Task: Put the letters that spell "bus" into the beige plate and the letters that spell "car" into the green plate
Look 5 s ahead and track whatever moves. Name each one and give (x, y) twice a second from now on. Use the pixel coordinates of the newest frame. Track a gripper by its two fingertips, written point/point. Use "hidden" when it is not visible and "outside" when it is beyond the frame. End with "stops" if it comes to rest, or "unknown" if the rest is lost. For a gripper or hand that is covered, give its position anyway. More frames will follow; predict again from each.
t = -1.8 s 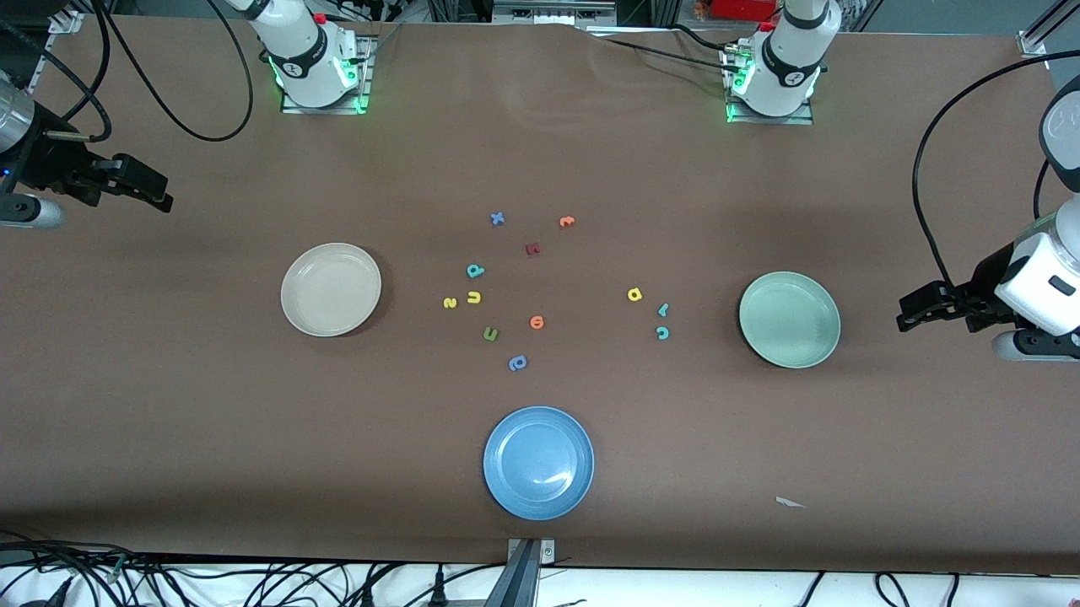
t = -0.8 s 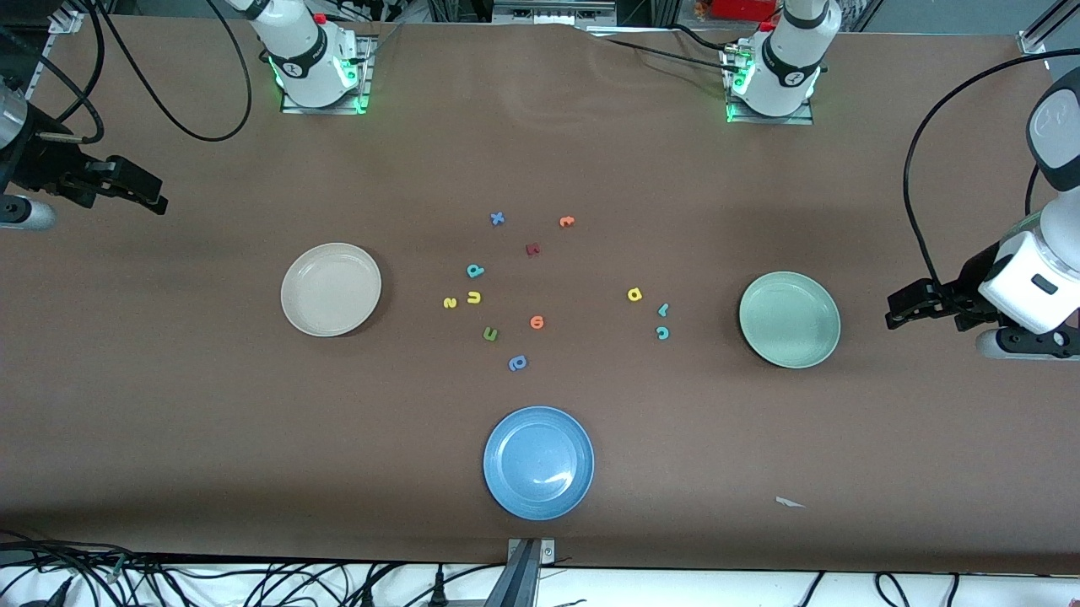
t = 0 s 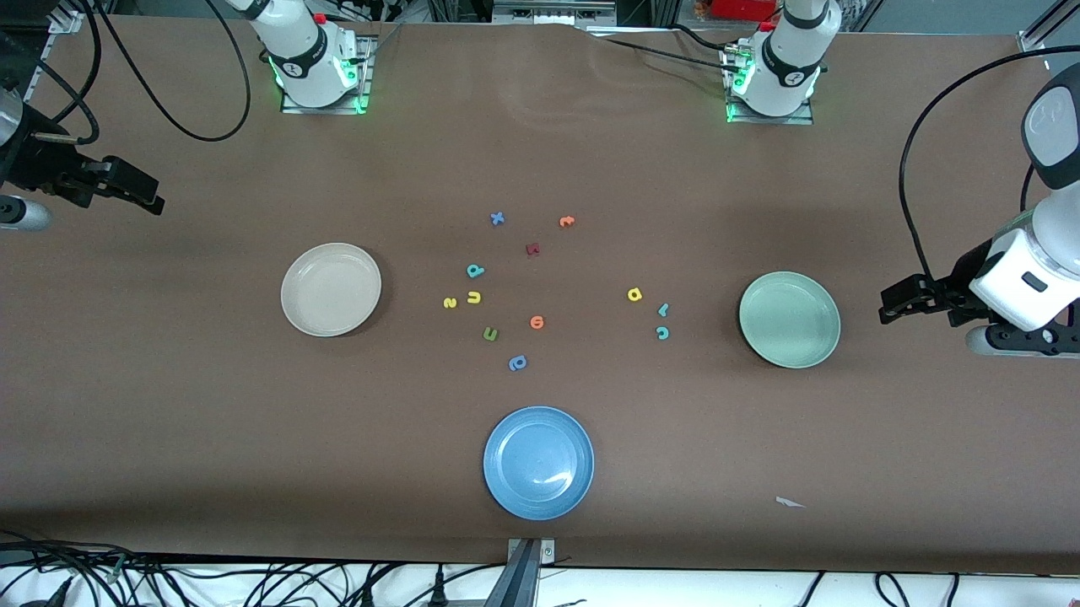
robot's left gripper: (883, 317)/(947, 319) (878, 311)/(941, 314) (872, 309)/(935, 312) (869, 308)/(931, 312) (862, 307)/(924, 312) (857, 305)/(919, 309) (854, 305)/(916, 310) (853, 306)/(914, 311) (852, 306)/(914, 311) (832, 308)/(893, 310) (749, 308)/(804, 299)
robot's right gripper: (93, 202)/(158, 209) (93, 202)/(158, 209) (93, 202)/(158, 209) (93, 202)/(159, 209) (93, 202)/(158, 209) (92, 202)/(158, 209) (92, 202)/(158, 209) (92, 202)/(158, 209) (92, 202)/(157, 209) (122, 210)/(188, 213) (263, 255)/(319, 254)

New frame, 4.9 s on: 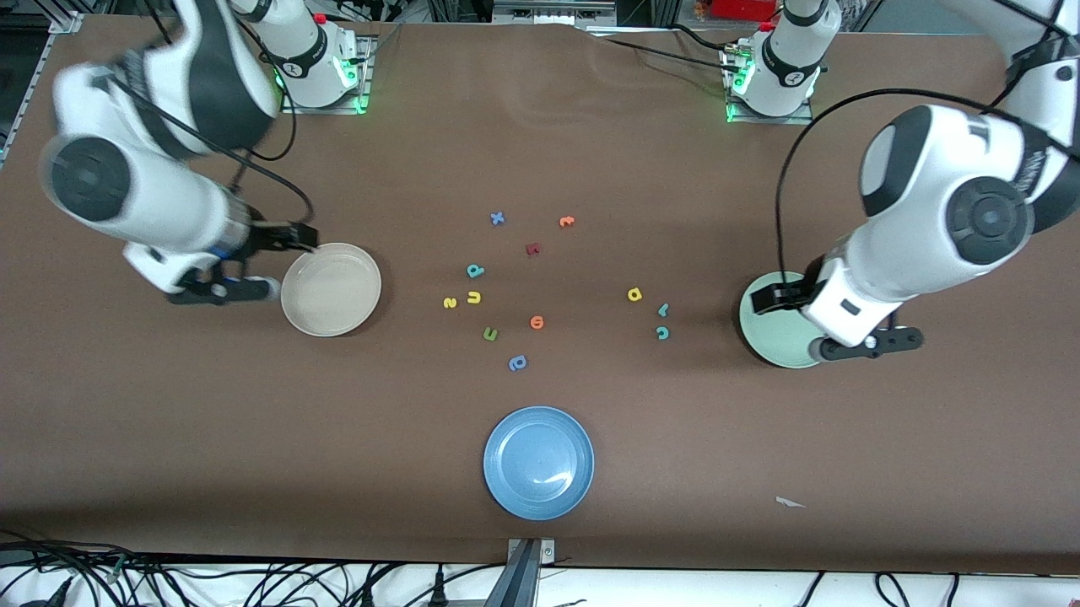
robot's left gripper: (759, 308)/(816, 300) (676, 330)/(722, 309) (644, 328)/(678, 300) (623, 325)/(651, 296) (620, 318)/(650, 293) (622, 310)/(651, 290) (626, 306)/(643, 294) stops
robot's right gripper: (248, 249)/(306, 247) (341, 280)/(391, 291) (409, 289)/(438, 315) (429, 300)/(443, 333) (441, 292)/(453, 324) (443, 293)/(453, 320) (448, 302)/(453, 314) (437, 298)/(442, 309) (368, 296)/(377, 306) (333, 294)/(343, 303) (330, 292)/(340, 301)

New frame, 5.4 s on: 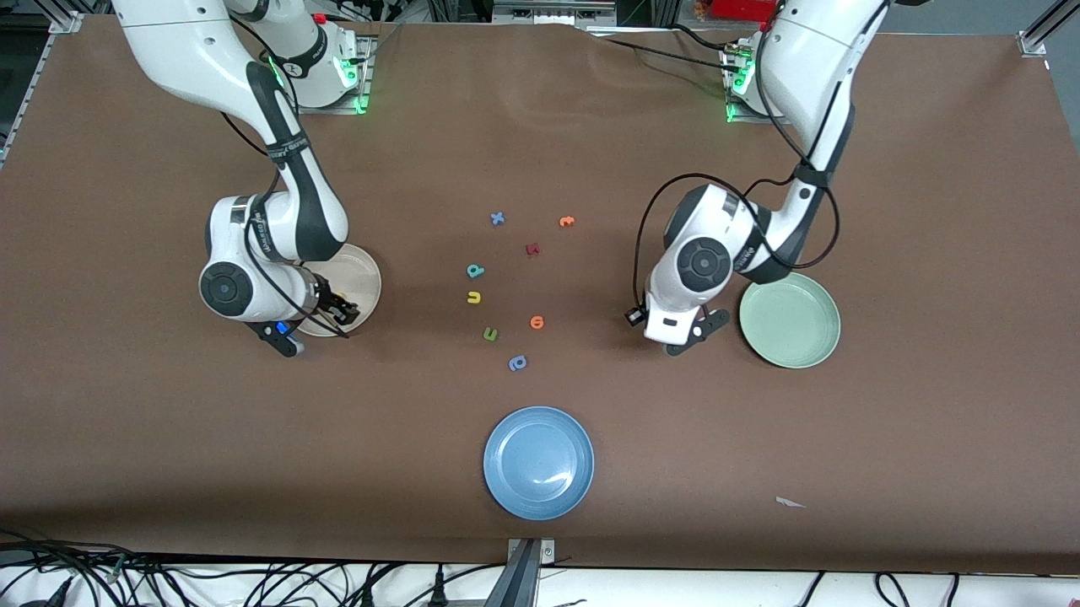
yellow letter a: hidden (709, 309) (764, 311) (808, 314) hidden hidden hidden (795, 341) stops
robot's left gripper: (641, 313)/(652, 306) (693, 317)/(704, 311) (767, 322)/(779, 318) (800, 320)/(813, 317) (800, 321)/(816, 318) (787, 328)/(832, 319) (736, 332)/(781, 324) (663, 322)/(707, 311) (651, 317)/(691, 307) (648, 312)/(681, 305) (647, 313)/(678, 306)
robot's right gripper: (325, 286)/(351, 307) (400, 279)/(439, 300) (431, 295)/(472, 312) (452, 302)/(480, 309) (455, 301)/(480, 307) (462, 296)/(483, 301) (467, 298)/(478, 300) (457, 306)/(469, 308) (421, 310)/(434, 311) (351, 313)/(364, 311) (325, 306)/(359, 302)

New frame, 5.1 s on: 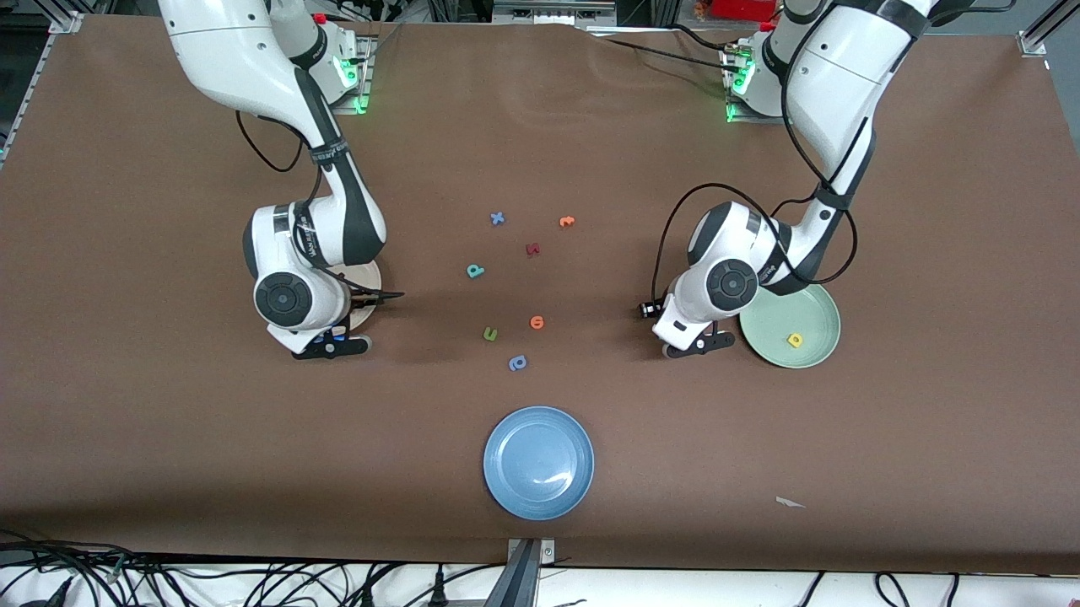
robot's left gripper: (646, 312)/(677, 306) (646, 315)/(672, 310) (649, 317)/(669, 312) (652, 317)/(665, 314) (657, 320)/(664, 319) (698, 321)/(706, 319) (771, 314)/(779, 313) (769, 312)/(796, 311) (718, 324)/(763, 317) (656, 342)/(696, 326) (646, 348)/(676, 334)
robot's right gripper: (328, 303)/(368, 300) (402, 274)/(440, 290) (438, 269)/(462, 298) (457, 265)/(472, 291) (465, 262)/(477, 284) (470, 266)/(476, 276) (460, 268)/(468, 277) (366, 262)/(378, 269) (314, 265)/(337, 274) (308, 279)/(353, 292) (295, 266)/(348, 275)

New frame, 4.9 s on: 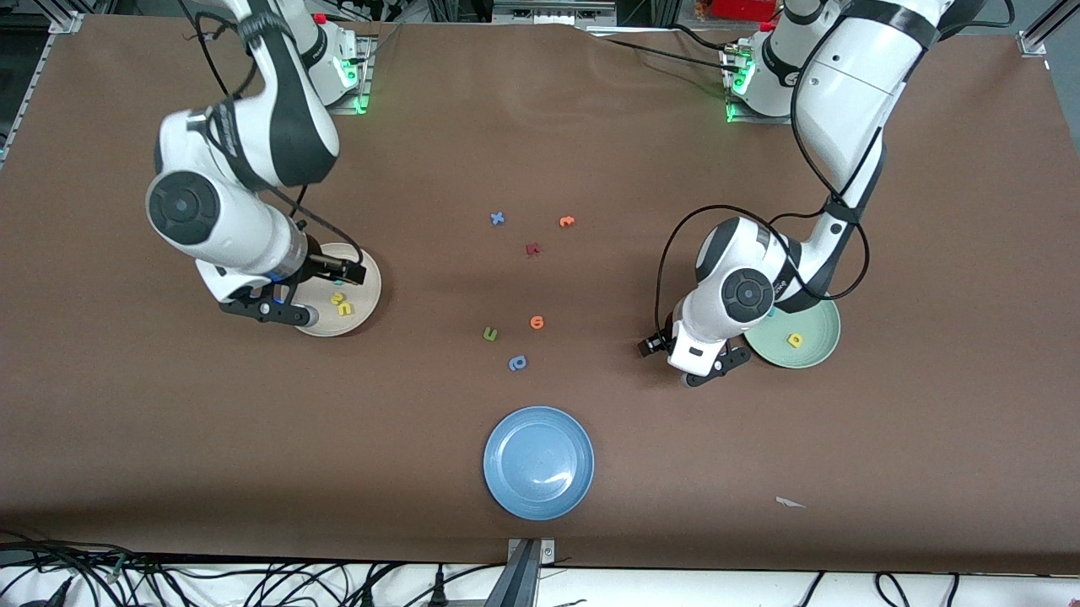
robot's left gripper: (645, 349)/(678, 333) (649, 347)/(674, 334) (651, 346)/(670, 335) (656, 344)/(666, 338) (667, 351)/(677, 345) (751, 324)/(763, 321) (797, 320)/(809, 318) (795, 319)/(823, 316) (822, 335)/(872, 329) (866, 313)/(927, 308) (884, 295)/(944, 292)
robot's right gripper: (302, 269)/(353, 279) (212, 256)/(270, 260) (129, 229)/(197, 228) (108, 220)/(175, 222) (109, 233)/(176, 235) (120, 231)/(186, 231) (120, 225)/(186, 226) stops

